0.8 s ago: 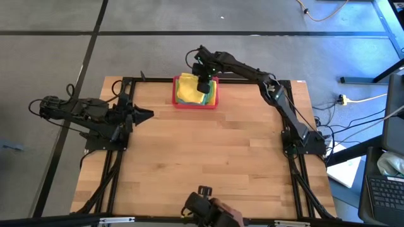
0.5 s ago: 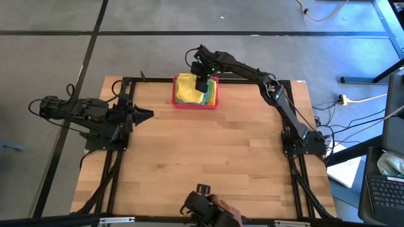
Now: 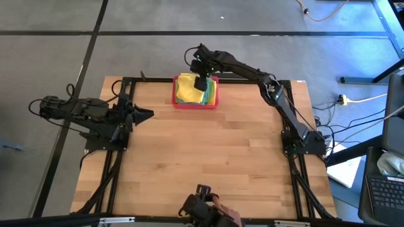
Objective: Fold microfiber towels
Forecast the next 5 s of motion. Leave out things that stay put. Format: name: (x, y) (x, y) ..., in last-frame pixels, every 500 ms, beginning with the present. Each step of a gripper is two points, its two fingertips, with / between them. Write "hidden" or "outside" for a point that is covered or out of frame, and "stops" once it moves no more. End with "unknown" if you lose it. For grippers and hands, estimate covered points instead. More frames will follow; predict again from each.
robot's left gripper: (154, 113)/(155, 115) (151, 99)/(152, 100) (147, 91)/(149, 92) (143, 86)/(144, 86) (149, 93)/(150, 94) (147, 90)/(149, 92) (145, 94)/(147, 96) (132, 94)/(132, 94) (150, 111)/(150, 111) (154, 113)/(154, 113) (158, 118)/(158, 118)
robot's right gripper: (196, 81)/(198, 74) (194, 78)/(197, 71) (188, 74)/(190, 72) (195, 89)/(195, 89) (197, 93)/(197, 93) (197, 95)/(197, 95) (196, 84)/(196, 84) (210, 89)/(210, 89) (233, 111)/(233, 111) (247, 124)/(247, 124) (250, 136)/(250, 136)

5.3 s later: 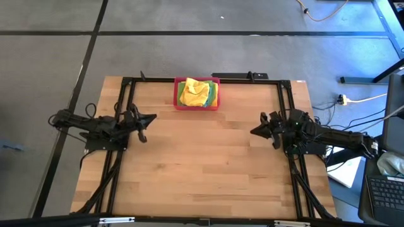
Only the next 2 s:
robot's left gripper: (157, 116)/(157, 116) (162, 122)/(162, 122) (163, 128)/(163, 128) stops

